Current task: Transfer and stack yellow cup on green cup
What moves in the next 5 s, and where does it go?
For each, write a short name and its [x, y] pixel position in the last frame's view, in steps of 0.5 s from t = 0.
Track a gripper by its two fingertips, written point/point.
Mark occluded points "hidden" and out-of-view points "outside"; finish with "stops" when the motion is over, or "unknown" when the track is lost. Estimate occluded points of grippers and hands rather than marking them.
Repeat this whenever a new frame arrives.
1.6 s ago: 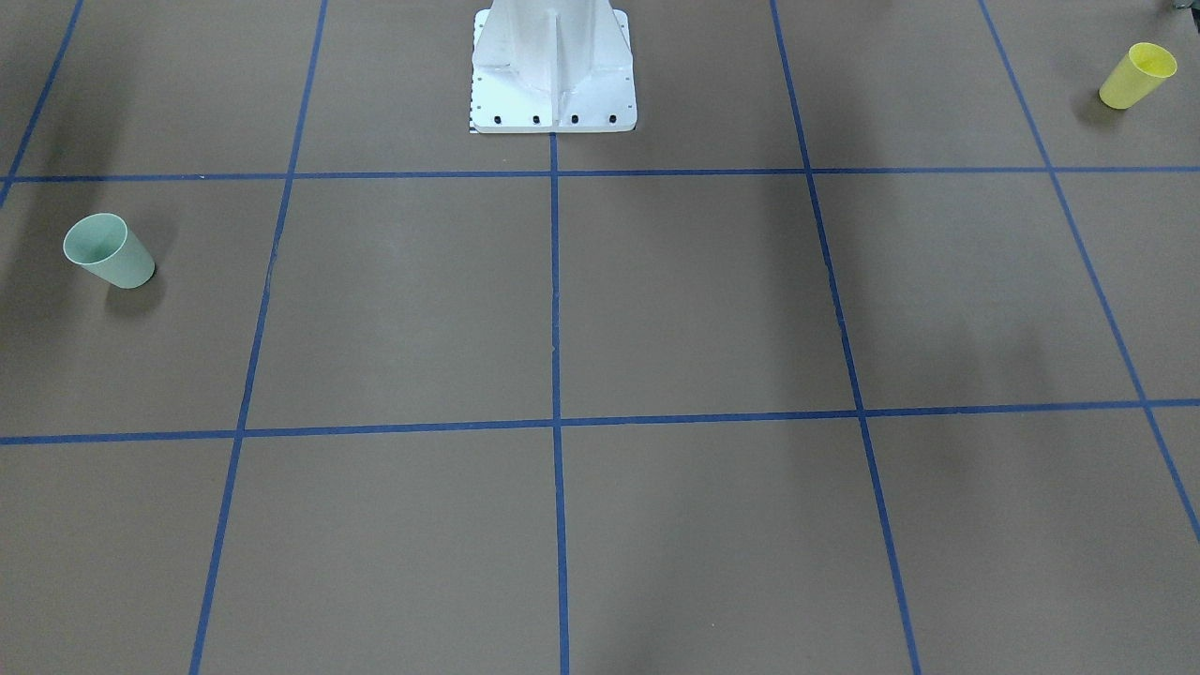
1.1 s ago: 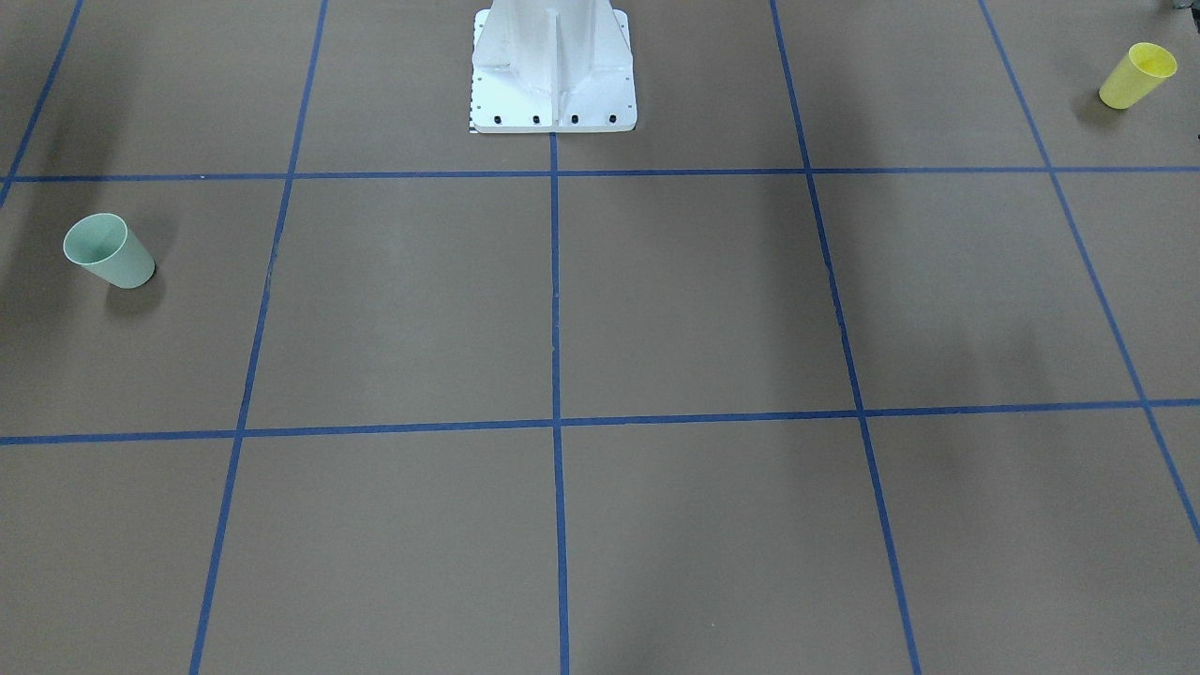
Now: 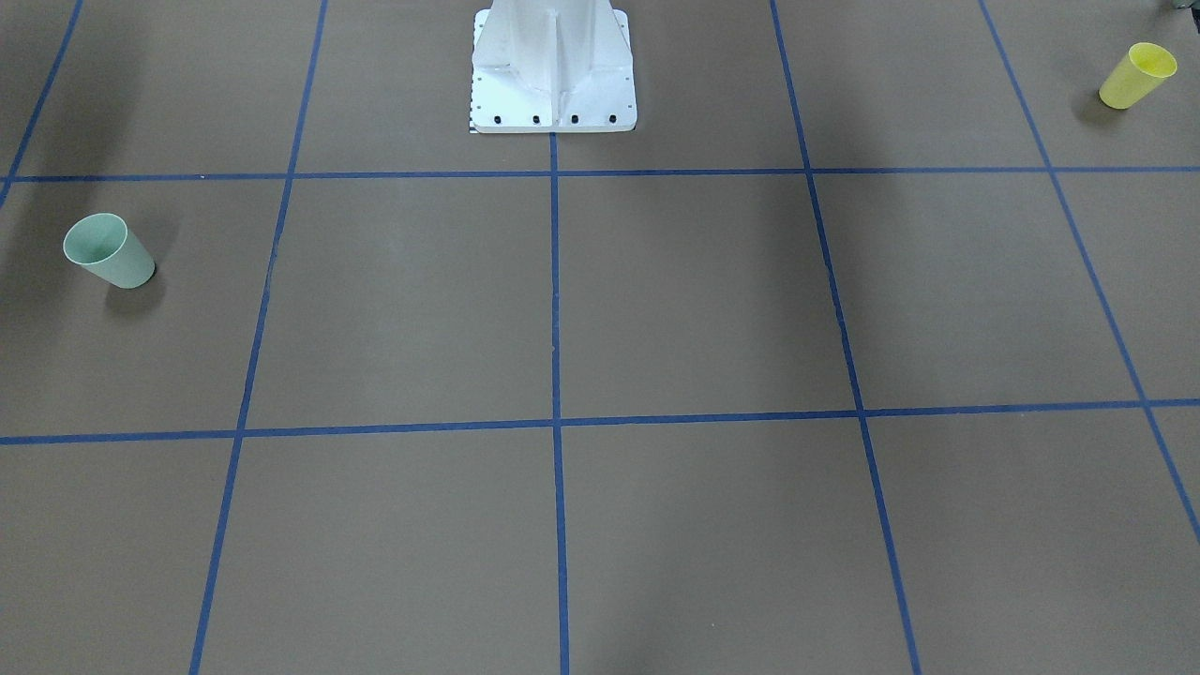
robot's left gripper: outside outside outside outside outside outside outside outside outside [1144, 69]/[1197, 94] [1126, 69]/[1179, 91]

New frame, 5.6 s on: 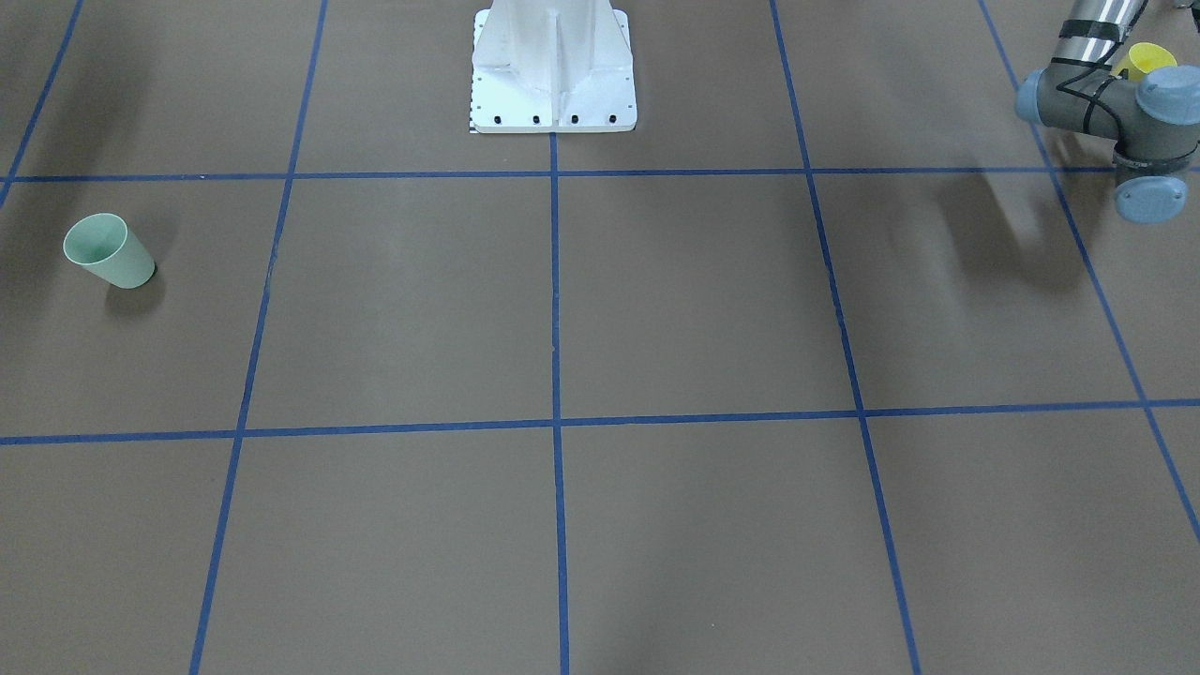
yellow cup: [1136, 75] [1141, 72] [1143, 71] [1144, 70] [1146, 69] [1168, 49] [1185, 34] hidden hidden hidden hidden
robot's left gripper: [1123, 73]/[1174, 93] [1124, 69]/[1174, 87] [1122, 61]/[1172, 76] [1120, 56]/[1168, 71] [1123, 53]/[1162, 68] [1141, 35]/[1171, 50] [1198, 1]/outside outside outside outside outside

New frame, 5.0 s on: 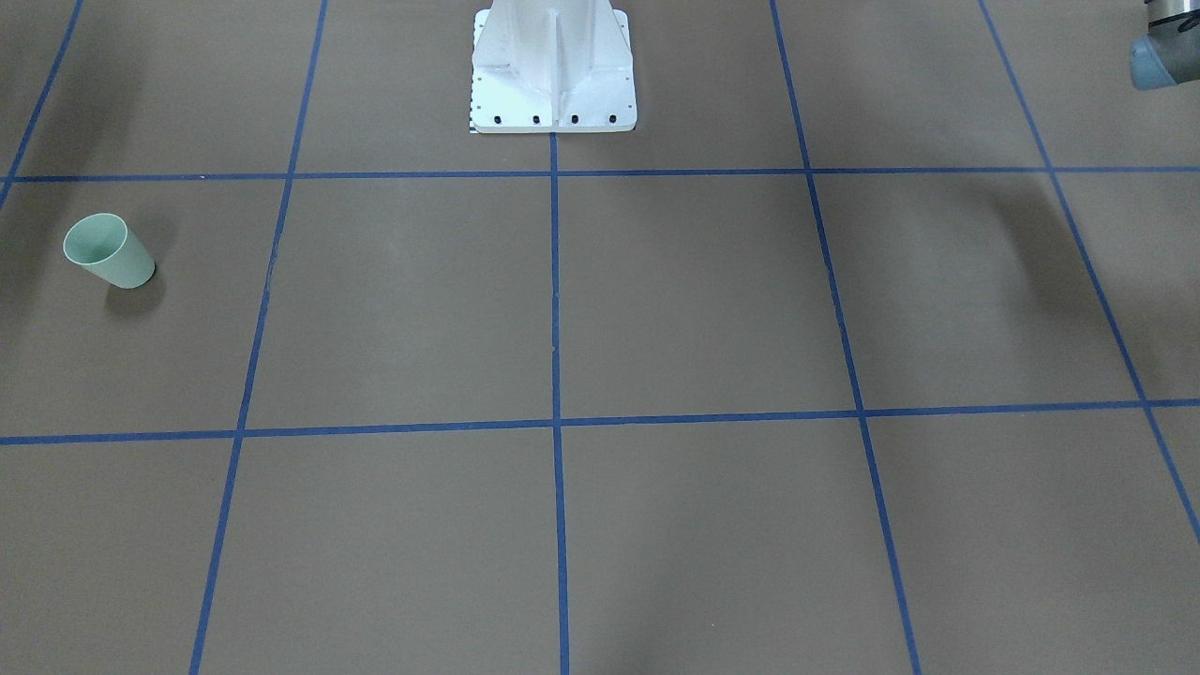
yellow cup: hidden hidden hidden hidden hidden hidden [997, 189] [767, 174] [684, 178] [646, 186] [635, 196]
robot's left gripper: outside outside outside outside outside outside/[1167, 226] [971, 236]/[919, 184] [752, 211]/[729, 165] [660, 207]/[648, 163] [631, 224]/[620, 180] [625, 231]/[616, 188]
robot's right gripper: outside outside outside outside outside outside outside outside [205, 213]/[134, 252] [468, 180]/[387, 208] [575, 161]/[495, 185]

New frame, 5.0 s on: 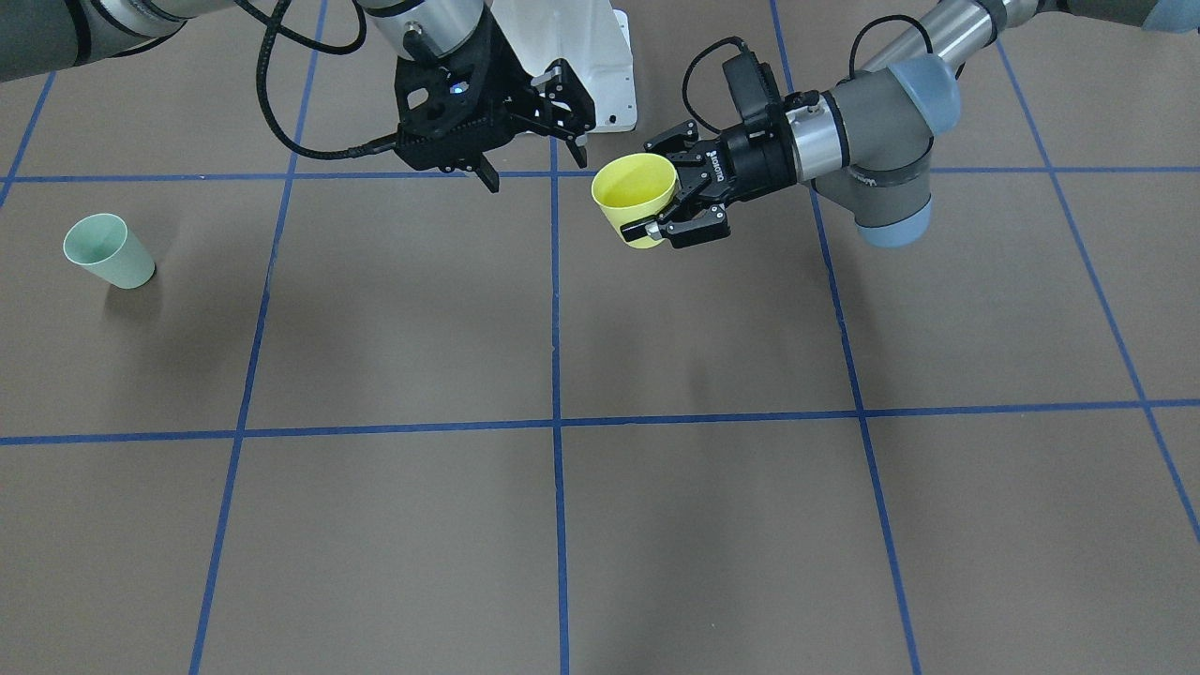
yellow cup: [634, 197] [630, 193] [624, 176] [624, 171] [626, 169] [628, 174] [627, 178] [622, 178] stops
robot's left gripper: [625, 231]/[615, 188] [621, 226]/[612, 183] [610, 204]/[604, 162] [609, 196]/[604, 154] [611, 197]/[605, 156] [616, 203]/[610, 162] [619, 210]/[612, 169] [615, 211]/[609, 169] [611, 208]/[605, 167] stops
robot's right gripper: [578, 162]/[498, 186] [603, 163]/[524, 187] [610, 158]/[536, 181] [605, 161]/[549, 179] [601, 166]/[564, 178] [602, 170]/[566, 181] [603, 173]/[568, 183] [597, 180]/[577, 186] [600, 167]/[581, 174] [587, 164]/[583, 166] [578, 171]/[575, 172]

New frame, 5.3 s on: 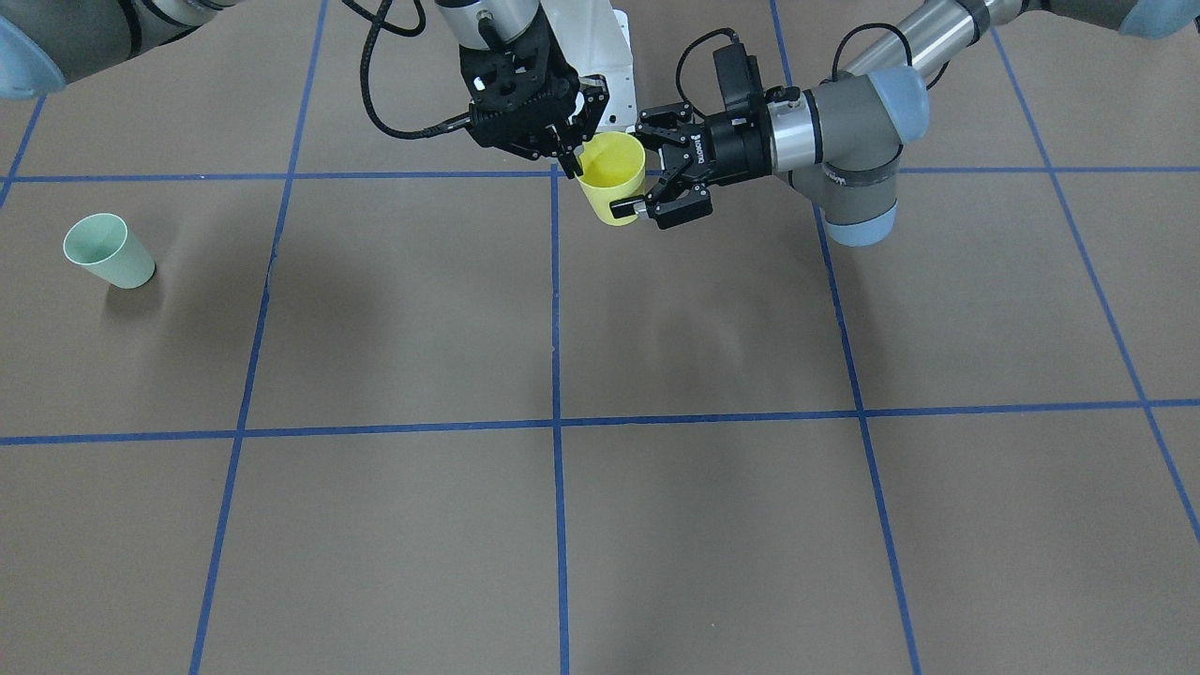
yellow cup: [611, 176] [558, 208] [498, 243] [369, 310] [267, 353] [174, 363] [105, 343] [53, 301] [26, 265] [40, 237] [55, 209]
robot's left gripper: [614, 207]/[608, 151] [618, 211]/[610, 155] [623, 227]/[607, 170] [671, 293]/[631, 233] [789, 392]/[726, 342] [945, 403]/[868, 371] [1102, 336]/[1020, 317] outside/[1128, 273] outside outside outside
robot's right gripper: [576, 173]/[573, 174] [550, 189]/[547, 190] [463, 234]/[459, 235] [329, 294]/[325, 294] [157, 357]/[153, 357] [106, 360]/[101, 360] [15, 346]/[10, 347] outside outside outside outside

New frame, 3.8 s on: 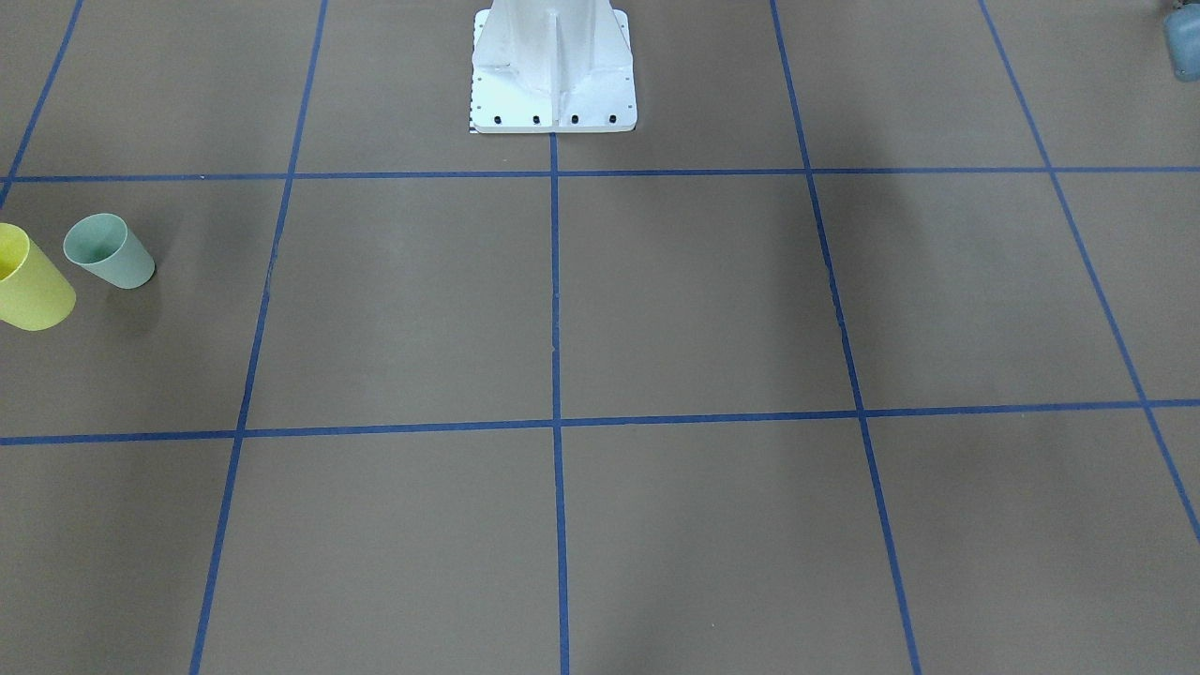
yellow cup: [21, 276] [35, 247] [50, 219] [64, 203] [77, 217] [90, 231] [99, 242] stops
robot's right gripper: outside outside outside [12, 201]/[9, 202] [16, 211]/[13, 211] [27, 214]/[12, 217] [48, 216]/outside outside outside outside outside

